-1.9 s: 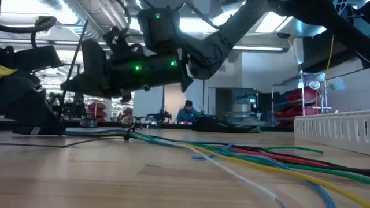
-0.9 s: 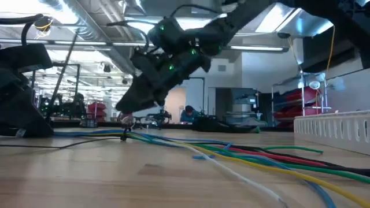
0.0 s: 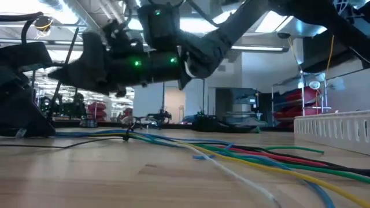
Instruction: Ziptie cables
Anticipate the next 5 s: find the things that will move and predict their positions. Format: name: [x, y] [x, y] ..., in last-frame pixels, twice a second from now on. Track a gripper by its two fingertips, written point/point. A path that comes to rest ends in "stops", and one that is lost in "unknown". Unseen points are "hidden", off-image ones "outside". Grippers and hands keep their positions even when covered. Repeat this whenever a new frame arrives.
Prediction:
black zip tie: [60, 81] [61, 84] [60, 81] [59, 78] [61, 83] [67, 84] [58, 80] [47, 75] [40, 74] [40, 82] [37, 82]
black zip tie: [67, 146] [67, 146] [68, 146] [69, 145] [69, 145] [72, 147] [66, 147] [59, 147] [56, 148] [64, 150] [65, 152]
left gripper: [53, 135]/[55, 132] [52, 133]/[55, 130] [49, 126]/[53, 123] [47, 119]/[51, 116] [64, 125]/[68, 120] [55, 132]/[64, 129] [46, 127]/[56, 124] [39, 121]/[48, 118] [36, 116]/[44, 112] [44, 114]/[52, 110] [40, 125]/[46, 120]
right gripper: [47, 76]/[60, 80] [52, 96]/[56, 94] [53, 95]/[56, 93] [54, 94]/[57, 91] [57, 94]/[60, 91] [65, 82]/[67, 79] [58, 73]/[64, 76] [48, 65]/[60, 74] [39, 62]/[54, 73] [33, 69]/[48, 77] [59, 66]/[69, 71]

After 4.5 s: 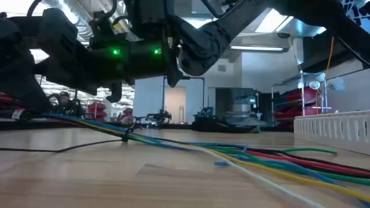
multicolored cable bundle: [198, 147] [201, 148] [203, 148] [205, 148] [206, 148] [207, 148] [215, 148] stops
black zip tie: [40, 82] [37, 82] [34, 83] [33, 83] [33, 84] [32, 86] [33, 88] [42, 107] [49, 108] [57, 109] [64, 116]
black zip tie: [64, 150] [65, 152] [66, 154] [66, 155] [67, 155] [68, 155] [75, 157] [80, 157] [77, 157] stops
left gripper: [45, 113]/[52, 109] [40, 124]/[47, 119] [36, 134]/[41, 129] [35, 138]/[40, 133] [36, 138]/[41, 133] [37, 138]/[42, 132] [47, 136]/[53, 131] [51, 139]/[56, 133] [34, 134]/[45, 128] [17, 129]/[35, 123] [24, 129]/[42, 123]
right gripper: [31, 69]/[46, 77] [57, 66]/[67, 71] [83, 63]/[88, 65] [79, 65]/[85, 67] [56, 70]/[65, 75] [33, 76]/[45, 83] [65, 78]/[72, 79] [103, 34]/[110, 35] [88, 66]/[94, 65] [73, 97]/[78, 94] [64, 118]/[68, 112]

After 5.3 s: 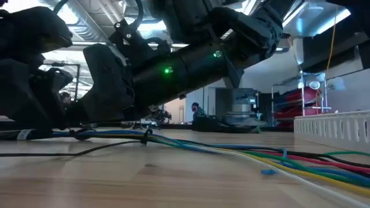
black zip tie: [69, 127] [58, 113] [66, 110] [102, 89] [106, 69] [106, 75] [104, 73] [101, 70] [98, 68] [101, 68] [102, 87]
black zip tie: [78, 154] [78, 154] [78, 154] [78, 154] [78, 154] [79, 153] [85, 145] [87, 144] [84, 150] stops
left gripper: [50, 132]/[64, 128] [51, 135]/[69, 124] [59, 138]/[85, 134] [82, 105]/[106, 105] [116, 64]/[119, 60] [116, 66]/[120, 62] [113, 45]/[117, 41] [111, 34]/[115, 30] [110, 39]/[113, 36] [110, 39]/[114, 35] [112, 23]/[116, 20]
right gripper: [64, 120]/[68, 114] [63, 103]/[68, 98] [95, 48]/[106, 55] [127, 51]/[133, 54] [128, 68]/[140, 76] [78, 100]/[95, 106] [72, 124]/[87, 122] [80, 120]/[92, 118] [87, 95]/[97, 98] [83, 120]/[94, 120] [80, 128]/[91, 130]

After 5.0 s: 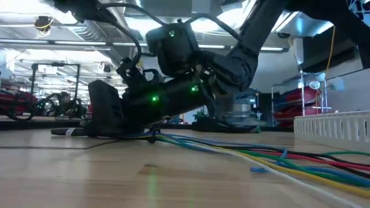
black zip tie: [86, 148] [85, 145] [87, 140] [87, 139] [87, 139] [87, 139] [87, 139] [87, 139] [87, 139] [87, 140] [86, 144]
left gripper: [112, 23]/[116, 20] [108, 31]/[111, 28] [80, 57]/[83, 53] [64, 93]/[68, 89] [65, 118]/[69, 114] [75, 119]/[79, 115] [75, 119]/[79, 115] [76, 119]/[80, 115] [78, 110]/[82, 106] [84, 99]/[88, 95] [94, 102]/[99, 96]

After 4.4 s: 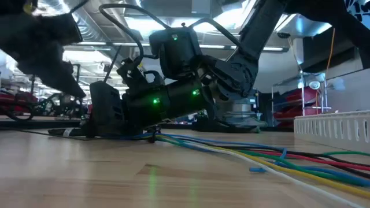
multicolored cable bundle: [222, 148] [222, 148] [221, 148] [222, 148] [222, 148] [220, 148] [218, 148] [217, 148] [216, 148] [220, 148] [240, 148]
black zip tie: [103, 90] [104, 83] [105, 77] [103, 74] [98, 71] [96, 73] [96, 76] [95, 86] [94, 107] [98, 126] [121, 119]
black zip tie: [87, 140] [86, 143] [85, 146] [88, 148] [85, 149] [82, 148] [79, 145] [78, 145] [78, 146] [86, 147] [124, 145]
left gripper: [82, 98]/[86, 95] [92, 101]/[97, 96] [102, 104]/[109, 97] [105, 90]/[111, 84] [101, 76]/[105, 71] [101, 57]/[105, 53] [102, 37]/[106, 33] [94, 42]/[98, 38] [74, 85]/[78, 81] [61, 120]/[65, 116] [78, 121]/[83, 118]
right gripper: [80, 128]/[91, 130] [79, 126]/[91, 128] [79, 125]/[90, 125] [79, 108]/[90, 109] [79, 107]/[91, 109] [78, 115]/[90, 116] [76, 125]/[88, 126] [80, 130]/[91, 130] [94, 127]/[101, 127] [112, 127]/[117, 127] [138, 132]/[143, 133]

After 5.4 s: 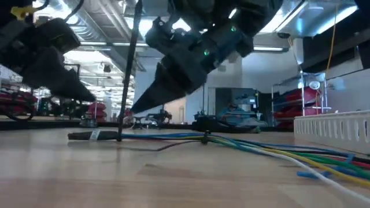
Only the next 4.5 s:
black zip tie: [128, 70] [126, 69] [120, 77] [113, 114] [110, 127] [108, 125] [109, 113] [114, 98] [119, 84] [124, 69]
black zip tie: [148, 150] [119, 150] [117, 152] [117, 152] [117, 151] [117, 151] [117, 151] [114, 151] [110, 151] [107, 151]
left gripper: [92, 102]/[96, 98] [114, 117]/[120, 112] [115, 124]/[121, 119] [107, 120]/[114, 114] [102, 124]/[109, 117] [99, 126]/[107, 119] [99, 125]/[106, 118] [106, 126]/[113, 120] [116, 128]/[122, 123] [125, 131]/[130, 127]
right gripper: [130, 110]/[134, 112] [130, 135]/[133, 126] [119, 129]/[123, 121] [122, 114]/[125, 114] [109, 122]/[106, 111] [87, 134]/[91, 114] [97, 97]/[103, 93] [104, 86]/[109, 86] [109, 83]/[113, 85] [114, 80]/[117, 83]

